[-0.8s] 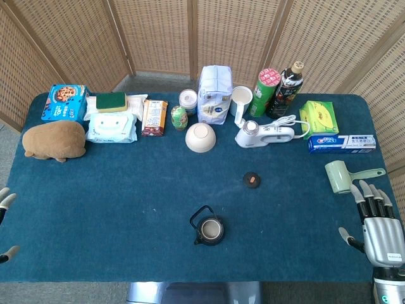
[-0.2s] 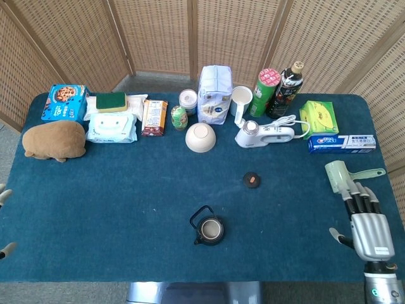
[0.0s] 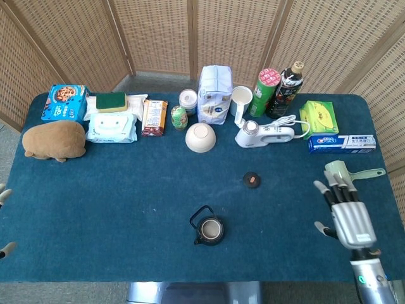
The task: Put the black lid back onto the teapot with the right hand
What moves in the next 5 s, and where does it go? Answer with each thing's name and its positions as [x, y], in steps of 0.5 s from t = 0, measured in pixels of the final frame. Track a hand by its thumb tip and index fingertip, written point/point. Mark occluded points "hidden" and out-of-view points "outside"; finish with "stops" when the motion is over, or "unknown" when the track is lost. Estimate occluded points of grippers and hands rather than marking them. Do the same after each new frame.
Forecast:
black teapot lid: [252, 180] [252, 180] [252, 180] [252, 180] [252, 180] [252, 180] [252, 180] [252, 180] [250, 180] [252, 184] [253, 197]
left robot hand: [15, 244]/[11, 191] [15, 243]/[11, 189] [16, 241]/[11, 189] [19, 241]/[15, 188] [21, 240]/[16, 187] [19, 239]/[15, 187] [20, 240]/[16, 187] [20, 240]/[15, 187] [20, 241]/[16, 188] [22, 241]/[19, 189] [25, 242]/[23, 190]
right robot hand: [316, 223]/[315, 182] [279, 206]/[273, 174] [259, 195]/[254, 169] [256, 193]/[251, 168] [252, 191]/[248, 167] [251, 190]/[247, 170] [251, 189]/[247, 170] [249, 189]/[247, 171] [249, 189]/[244, 171] [252, 194]/[246, 175] [255, 208]/[247, 188]

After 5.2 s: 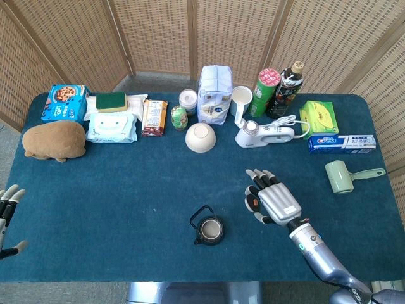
black teapot lid: [254, 203] [249, 213] [236, 226] [225, 227] [216, 228] [216, 226] [216, 225] [212, 229] stops
right robot hand: [256, 213]/[247, 193] [251, 224]/[240, 205] [240, 237]/[228, 218] [228, 238]/[216, 219] [220, 239]/[208, 221] [219, 236]/[207, 218] [220, 236]/[208, 218] [220, 236]/[202, 211] [225, 231]/[207, 204] [249, 213]/[230, 184] [270, 199]/[252, 167]

